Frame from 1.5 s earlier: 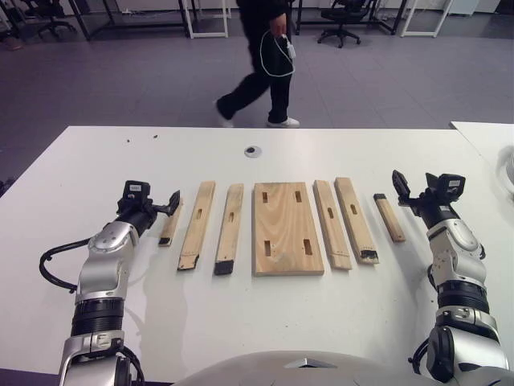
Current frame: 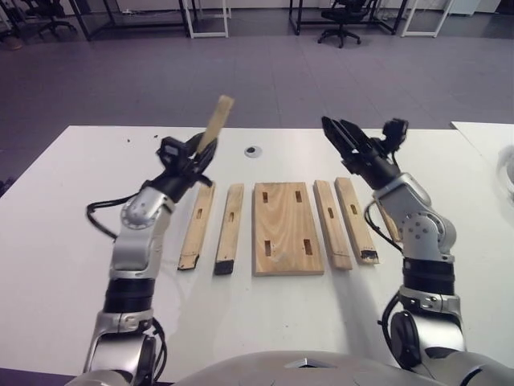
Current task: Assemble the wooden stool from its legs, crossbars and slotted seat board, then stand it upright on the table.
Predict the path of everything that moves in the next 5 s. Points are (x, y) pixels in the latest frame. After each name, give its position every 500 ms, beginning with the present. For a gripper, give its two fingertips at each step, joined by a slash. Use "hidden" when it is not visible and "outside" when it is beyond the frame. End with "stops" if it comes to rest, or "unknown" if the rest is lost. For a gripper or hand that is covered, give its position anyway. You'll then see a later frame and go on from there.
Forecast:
short wooden crossbar: (214, 129) (270, 154) (325, 179) (357, 195) (355, 194) (347, 194) (337, 196) (336, 196) (344, 194) (334, 167) (307, 160)
slotted wooden leg: (332, 224) (332, 224) (332, 224) (331, 223) (329, 223) (333, 222) (334, 223) (333, 222) (337, 222) (315, 192) (279, 180)
left gripper: (204, 133)/(217, 139) (214, 137)/(232, 147) (224, 141)/(247, 155) (227, 144)/(252, 159) (225, 145)/(251, 159) (225, 146)/(251, 160) (229, 151)/(254, 165) (227, 152)/(252, 165) (229, 152)/(254, 165) (252, 158)/(272, 158) (262, 146)/(278, 141)
right gripper: (323, 117)/(341, 120) (340, 137)/(355, 140) (358, 158)/(370, 161) (366, 173)/(376, 175) (363, 172)/(373, 175) (350, 171)/(359, 172) (331, 178)/(341, 177) (324, 214)/(344, 209) (327, 224)/(348, 218) (309, 199)/(329, 191) (280, 194)/(298, 179)

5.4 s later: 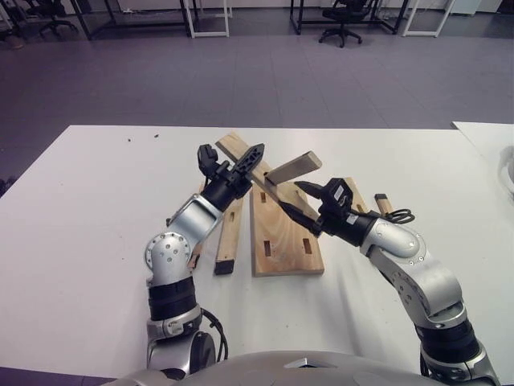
slotted wooden seat board: (285, 228) (285, 228) (278, 227) (271, 225) (276, 226) (281, 227) (286, 229) (291, 229) stops
short wooden crossbar: (293, 168) (248, 201) (247, 203) (247, 204) (263, 209) (279, 215) (293, 219) (303, 223) stops
slotted wooden leg: (270, 184) (218, 216) (212, 210) (207, 203) (222, 206) (236, 208) (249, 211) (256, 214) stops
slotted wooden leg: (230, 228) (230, 228) (229, 228) (228, 228) (228, 228) (228, 228) (227, 228) (226, 228) (227, 225) (253, 145) (286, 114)
left gripper: (249, 148)/(264, 144) (198, 187)/(210, 183) (196, 179)/(208, 176) (194, 172)/(206, 169) (212, 163)/(230, 161) (230, 154)/(254, 153) (236, 155)/(267, 157) (198, 197)/(236, 207) (218, 228)/(239, 237) (236, 157)/(254, 167) (260, 126)/(277, 142)
right gripper: (279, 201)/(295, 182) (322, 255)/(333, 234) (310, 257)/(322, 236) (298, 259)/(310, 238) (317, 225)/(333, 208) (336, 192)/(356, 178) (354, 166)/(378, 157) (371, 175)/(394, 170) (354, 193)/(376, 187) (333, 118)/(350, 119) (316, 71)/(332, 75)

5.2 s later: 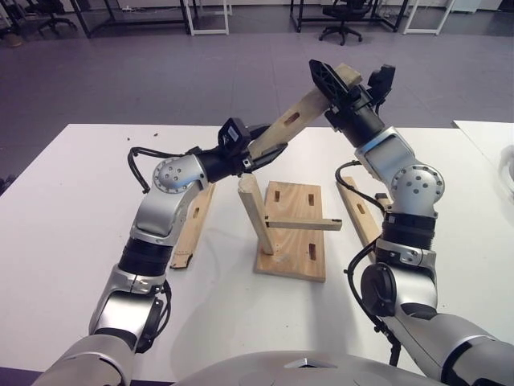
slotted wooden seat board: (291, 229) (291, 229) (291, 230) (298, 228) (298, 222) (294, 221) (288, 222) (288, 222) (288, 222) (286, 221) (282, 220)
short wooden crossbar: (303, 223) (303, 223) (303, 224) (314, 220) (319, 210) (316, 209) (309, 211) (310, 211) (311, 211) (307, 211) (304, 212)
slotted wooden leg: (256, 214) (256, 214) (256, 214) (268, 215) (277, 209) (274, 209) (267, 211) (268, 211) (269, 211) (268, 211) (265, 210)
slotted wooden leg: (301, 115) (329, 152) (373, 225) (385, 224) (367, 204) (357, 198) (350, 196) (350, 196) (350, 196) (344, 196) (344, 194)
left gripper: (271, 125)/(288, 144) (259, 125)/(278, 151) (216, 211)/(245, 236) (224, 214)/(252, 238) (237, 198)/(268, 221) (236, 167)/(274, 185) (236, 122)/(283, 135) (242, 117)/(293, 138) (243, 114)/(296, 138) (244, 115)/(297, 138) (249, 112)/(296, 141)
right gripper: (310, 60)/(327, 64) (349, 107)/(363, 111) (398, 187)/(410, 192) (410, 184)/(423, 188) (374, 165)/(388, 167) (352, 167)/(372, 166) (333, 183)/(361, 177) (333, 178)/(367, 172) (337, 152)/(365, 145) (326, 159)/(350, 152) (328, 131)/(346, 123)

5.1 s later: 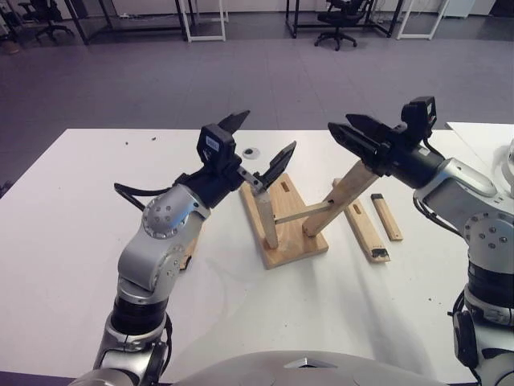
slotted wooden seat board: (281, 220) (281, 242) (282, 259) (276, 246) (272, 235) (278, 230) (282, 228) stops
short wooden crossbar: (304, 212) (276, 240) (259, 259) (241, 215) (232, 183) (267, 169) (289, 159) stops
short wooden crossbar: (387, 217) (389, 217) (390, 217) (388, 216) hidden (390, 217) (387, 179) (383, 117) (340, 81) (279, 87) (232, 126)
slotted wooden leg: (264, 209) (235, 222) (218, 230) (210, 212) (207, 200) (269, 216) (312, 207) (319, 175) (323, 155) stops
slotted wooden leg: (344, 194) (320, 247) (305, 286) (268, 212) (247, 157) (254, 154) stops
left gripper: (250, 111)/(296, 142) (205, 186)/(234, 220) (200, 236)/(216, 278) (216, 197)/(232, 234) (214, 189)/(231, 225) (224, 188)/(244, 222) (236, 150)/(260, 173) (244, 102)/(274, 113) (258, 64)/(284, 64) (267, 55)/(281, 51) (220, 103)/(232, 101)
right gripper: (328, 123)/(346, 115) (303, 207)/(311, 190) (300, 232)/(307, 212) (323, 219)/(331, 200) (309, 215)/(317, 196) (332, 185)/(350, 171) (361, 148)/(383, 138) (368, 111)/(389, 103) (335, 94)/(354, 82) (275, 105)/(293, 84) (297, 140)/(318, 122)

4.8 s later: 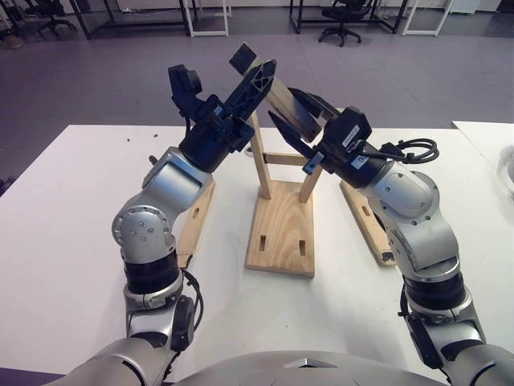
short wooden crossbar: (275, 92) (168, 179) (172, 187) (177, 195) (181, 194) (189, 196) (196, 199) (189, 163) (191, 35) (240, 56) (271, 104)
slotted wooden leg: (194, 224) (194, 224) (194, 224) (195, 224) (190, 224) (193, 224) (193, 224) (201, 188) (240, 61) (282, 76) (304, 118)
left gripper: (262, 64)/(275, 60) (157, 163)/(166, 162) (162, 172)/(171, 170) (166, 180)/(175, 179) (174, 181)/(183, 180) (186, 203)/(200, 202) (177, 222)/(197, 227) (181, 197)/(203, 205) (207, 90)/(235, 103) (241, 103)/(266, 120) (257, 131)/(274, 155)
right gripper: (268, 111)/(288, 88) (341, 183)/(362, 173) (335, 187)/(356, 178) (330, 192)/(350, 183) (332, 191)/(352, 182) (325, 192)/(345, 181) (324, 197)/(343, 186) (324, 161)/(343, 153) (327, 0)/(347, 0) (316, 0)/(334, 0) (327, 60)/(343, 63)

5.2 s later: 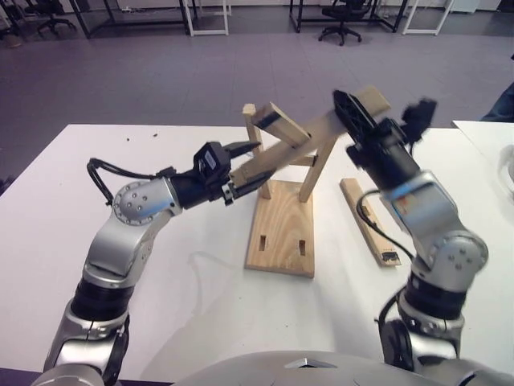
slotted wooden seat board: (282, 228) (289, 224) (301, 219) (299, 218) (294, 216) stops
short wooden crossbar: (289, 159) (292, 157) (295, 154) (291, 153) (282, 153) stops
short wooden crossbar: (282, 125) (336, 204) (328, 200) (315, 201) stops
slotted wooden leg: (323, 155) (324, 151) (325, 146) (320, 145) (309, 143) stops
slotted wooden leg: (310, 138) (369, 213) (370, 197) (357, 192) (349, 189) (347, 187) (350, 186) stops
slotted wooden leg: (369, 221) (369, 221) (368, 221) (366, 221) (365, 221) (366, 221) (368, 220) (370, 220) (341, 127) (310, 36) (304, 39)
left gripper: (261, 143)/(275, 170) (231, 204)/(252, 232) (244, 204)/(267, 229) (236, 192)/(262, 213) (244, 188)/(271, 210) (243, 184)/(271, 205) (236, 179)/(264, 199) (229, 174)/(257, 193) (232, 86)/(259, 96) (238, 0)/(264, 0) (243, 0)/(267, 0)
right gripper: (334, 90)/(349, 94) (385, 178)/(397, 182) (375, 161)/(389, 162) (354, 157)/(369, 156) (344, 156)/(358, 154) (345, 171)/(361, 168) (353, 197)/(371, 193) (361, 222)/(382, 218) (339, 152)/(365, 133) (312, 77)/(344, 44) (305, 80)/(337, 47)

